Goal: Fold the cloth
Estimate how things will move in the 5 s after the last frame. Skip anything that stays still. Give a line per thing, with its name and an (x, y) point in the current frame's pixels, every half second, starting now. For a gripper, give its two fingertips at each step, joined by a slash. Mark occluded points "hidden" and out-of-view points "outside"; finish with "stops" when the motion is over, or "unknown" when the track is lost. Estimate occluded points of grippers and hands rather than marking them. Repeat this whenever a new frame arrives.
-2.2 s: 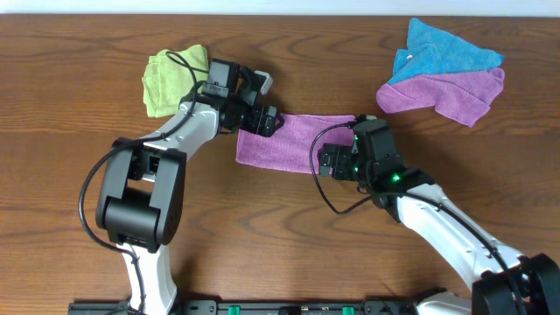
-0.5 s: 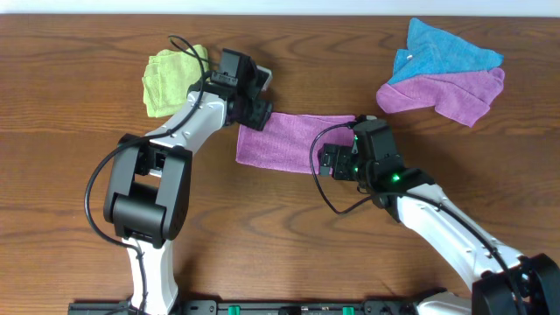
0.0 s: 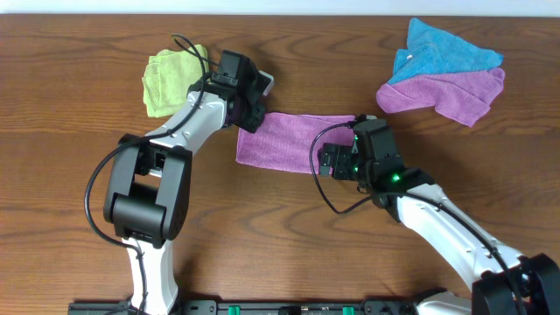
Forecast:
robot's right gripper: (319, 153)/(357, 157) (319, 153)/(357, 157) (319, 152)/(356, 156) (319, 152)/(356, 156) (319, 151)/(356, 156) (319, 151)/(356, 156) (319, 152)/(356, 156) (329, 141)/(366, 138) (336, 136)/(367, 124) (342, 134)/(360, 125) (352, 129)/(366, 122)

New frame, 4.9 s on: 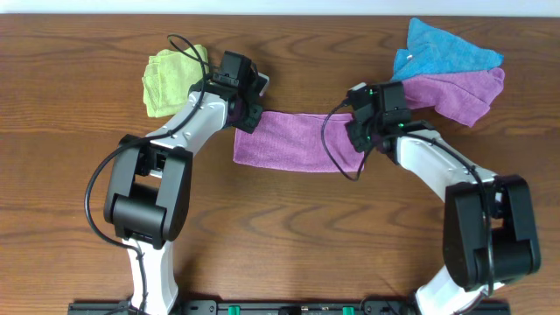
robot's left gripper: (247, 115)/(252, 117) (247, 115)/(251, 117) (248, 114)/(252, 116) (250, 114)/(250, 114) (247, 114)/(248, 114) (240, 110)/(246, 113) (247, 103)/(256, 110) (244, 102)/(252, 108) (248, 105)/(256, 111) (254, 111)/(254, 111) (248, 115)/(249, 115)
robot's right gripper: (349, 129)/(365, 122) (351, 129)/(364, 123) (352, 131)/(360, 127) (356, 129)/(356, 129) (355, 128)/(355, 128) (344, 128)/(344, 128) (347, 125)/(347, 125) (346, 124)/(346, 124) stops

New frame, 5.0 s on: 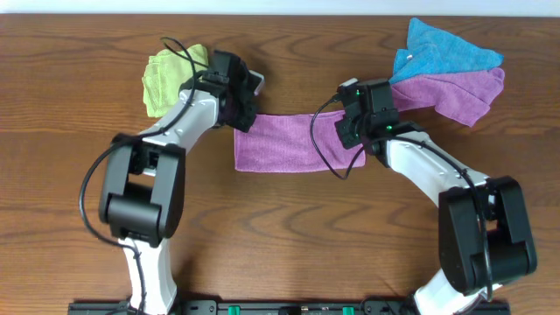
robot's left gripper: (248, 115)/(249, 115) (243, 118)/(244, 119) (239, 118)/(240, 118) (239, 121)/(240, 121) (223, 118)/(255, 131) (231, 138)/(265, 146) (261, 139)/(262, 140) (257, 147)/(258, 147) stops
robot's right gripper: (346, 120)/(346, 120) (346, 118)/(346, 118) (348, 106)/(348, 106) (348, 114)/(348, 114) (332, 120)/(367, 105) (334, 137)/(370, 124) (344, 139)/(372, 131) (336, 136)/(366, 127) (339, 142)/(352, 138) (347, 143)/(347, 143) (328, 124)/(328, 124)

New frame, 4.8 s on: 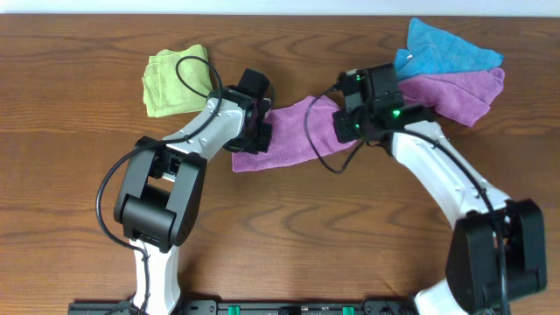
purple cloth: (293, 135) (282, 140) (270, 144) (263, 146) stops
robot's left gripper: (256, 148)/(256, 148) (254, 153)/(254, 153) (249, 126)/(251, 126) (220, 149)/(221, 149) (195, 139)/(196, 139) (195, 135)/(197, 135) (202, 138)/(203, 138) (174, 171)/(176, 171) (167, 230)/(181, 229) (167, 227)/(184, 225) (155, 237)/(199, 227)
robot's right gripper: (339, 119)/(339, 119) (317, 130)/(317, 130) (291, 137)/(291, 137) (272, 141)/(272, 141) (257, 145)/(258, 145) (226, 154)/(264, 143) (253, 158)/(292, 151) (294, 159)/(333, 153) (360, 198)/(404, 193) (397, 221)/(442, 231) (401, 221)/(446, 233)

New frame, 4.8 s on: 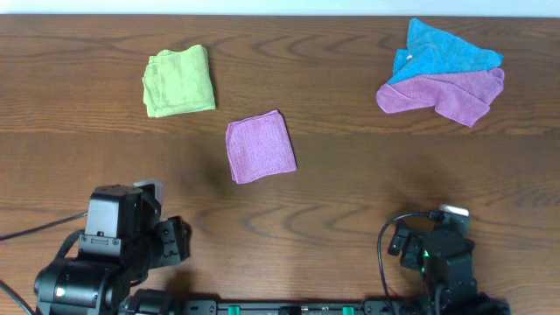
purple cloth: (261, 147) (261, 147) (261, 147) (261, 145) (262, 141) (262, 137) (249, 124) (226, 104) (202, 82) (171, 53) (167, 31)
robot's left gripper: (163, 233)/(189, 229) (165, 243)/(201, 217) (164, 251)/(188, 210) (219, 226)/(223, 185) (258, 206)/(260, 168) (256, 181)/(257, 147) (262, 153)/(262, 152) (252, 122)/(252, 122) (187, 71)/(186, 70) (169, 41)/(169, 40) (166, 23)/(166, 22)

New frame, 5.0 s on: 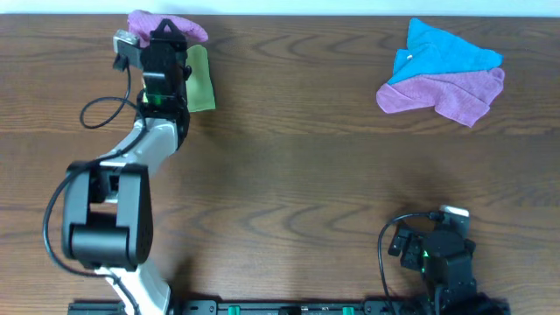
purple cloth: (167, 31) (173, 44) (179, 57) (182, 66) (179, 70) (175, 73) stops
robot's left gripper: (166, 23)/(166, 22) (172, 32)/(172, 31) (179, 52)/(179, 51) (182, 78)/(183, 75) (171, 91)/(172, 86) (161, 101)/(166, 67) (149, 94)/(158, 56) (125, 156)/(155, 121) (129, 203)/(173, 194) (136, 226)/(179, 221) (136, 235)/(180, 231)

